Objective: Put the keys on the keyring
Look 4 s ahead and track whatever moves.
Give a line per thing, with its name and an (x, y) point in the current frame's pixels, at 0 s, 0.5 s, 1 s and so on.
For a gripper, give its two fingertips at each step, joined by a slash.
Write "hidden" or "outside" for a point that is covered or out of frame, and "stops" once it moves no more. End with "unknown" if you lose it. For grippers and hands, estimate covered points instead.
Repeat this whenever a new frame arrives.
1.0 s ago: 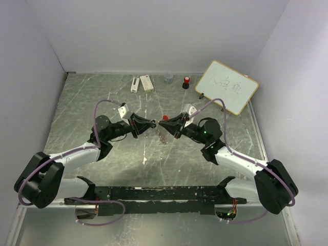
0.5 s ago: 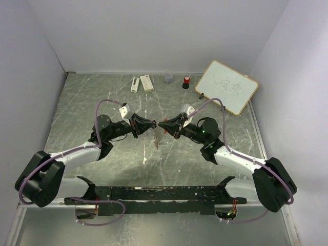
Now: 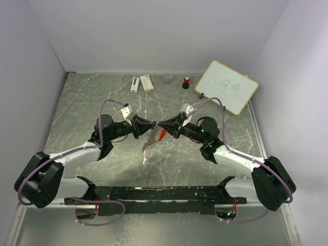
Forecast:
metal keyring holder with red handle: (155, 135) (162, 129) (162, 131) (156, 132) (142, 117) (148, 130) (153, 135) stops
key with black tag: (154, 124) (156, 125) (159, 130) (157, 126) (146, 116) (153, 132) (165, 135) (168, 136) (168, 136)
key with red tag: (145, 147) (160, 140) (162, 143) (151, 144) (136, 124) (138, 139) (142, 143) stops
robot's left gripper: (155, 124)/(155, 124) (155, 122)/(155, 122) (150, 115)/(155, 120) (135, 111)/(144, 115) (121, 112)/(131, 114) (127, 117)/(135, 118) (128, 117)/(140, 120) (124, 114)/(137, 114) (120, 117)/(133, 116)
robot's right gripper: (159, 123)/(159, 122) (159, 123)/(160, 122) (163, 122)/(164, 122) (159, 120)/(159, 119) (145, 107)/(146, 106) (160, 129)/(160, 129) (169, 128)/(176, 125) (194, 116)/(209, 125) (203, 123)/(217, 134)

